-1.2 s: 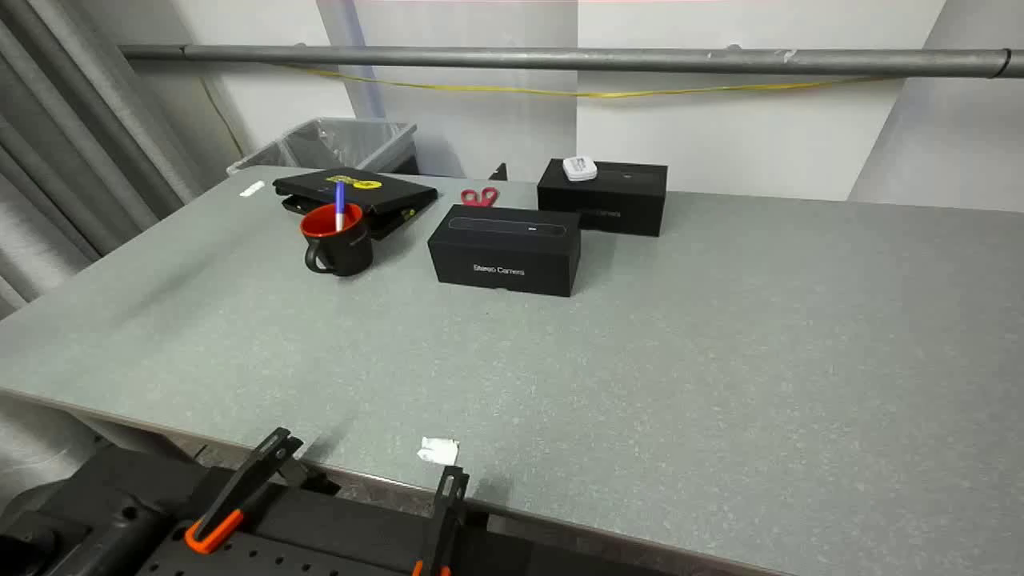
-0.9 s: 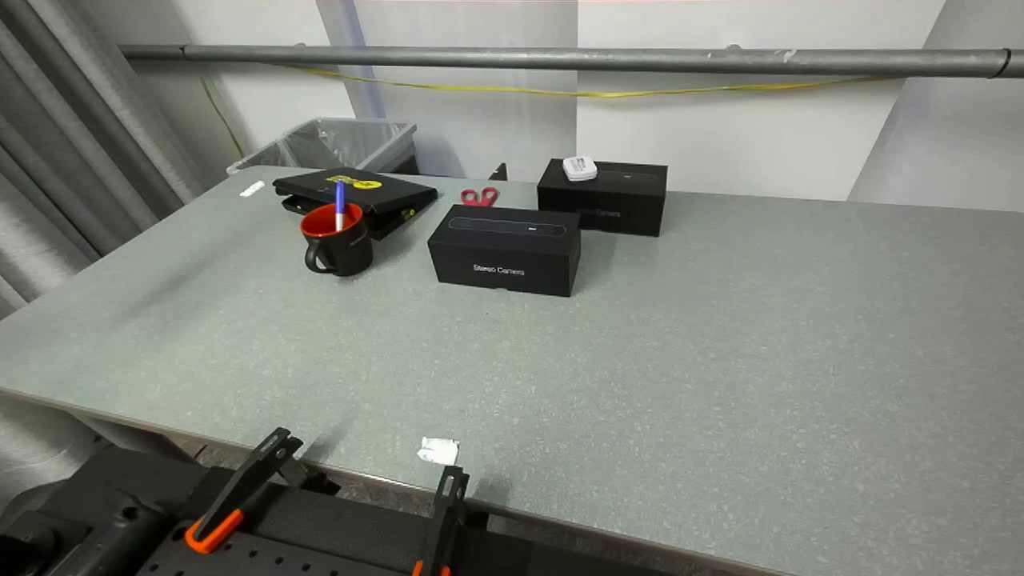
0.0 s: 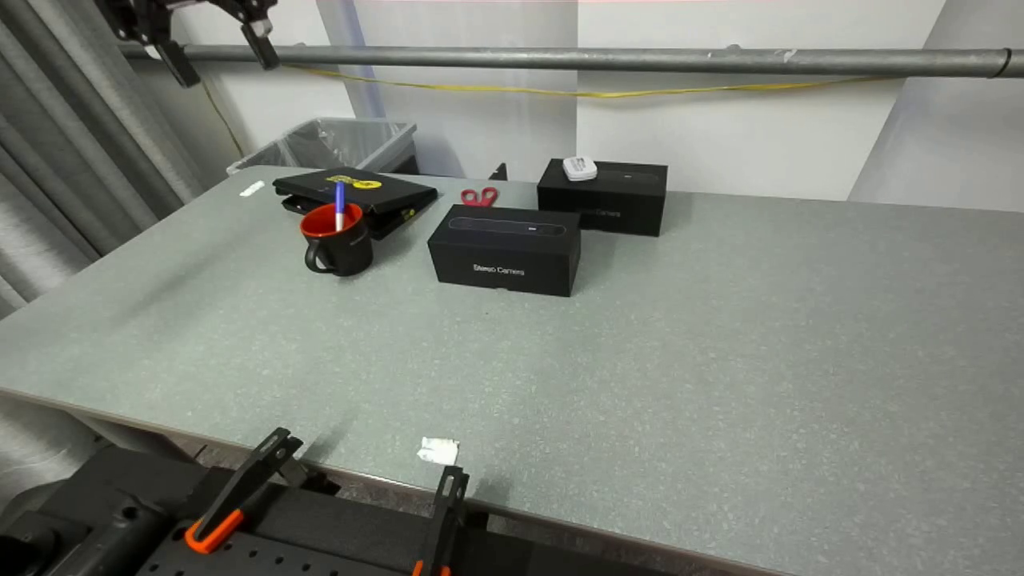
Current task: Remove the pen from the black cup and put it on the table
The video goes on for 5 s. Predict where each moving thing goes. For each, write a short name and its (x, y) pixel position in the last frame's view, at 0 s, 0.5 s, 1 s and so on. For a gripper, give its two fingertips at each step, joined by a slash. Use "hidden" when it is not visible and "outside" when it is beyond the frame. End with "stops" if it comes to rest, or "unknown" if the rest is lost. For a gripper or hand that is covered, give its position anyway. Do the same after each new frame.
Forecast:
white marker pen with blue cap: (339, 224) (339, 224) (339, 224) (339, 224) (339, 224) (339, 224) (339, 224) (327, 207) (314, 188) (293, 190) (341, 289)
black two-finger gripper: (192, 85)/(267, 67) (232, 113)/(302, 101) (271, 142)/(336, 135) (286, 156)/(348, 151) (298, 168)/(357, 165) (305, 191)/(361, 187) (317, 202)/(356, 197) (311, 181)/(338, 178) (303, 156)/(319, 155) (284, 153)/(301, 153) (340, 254)/(357, 252)

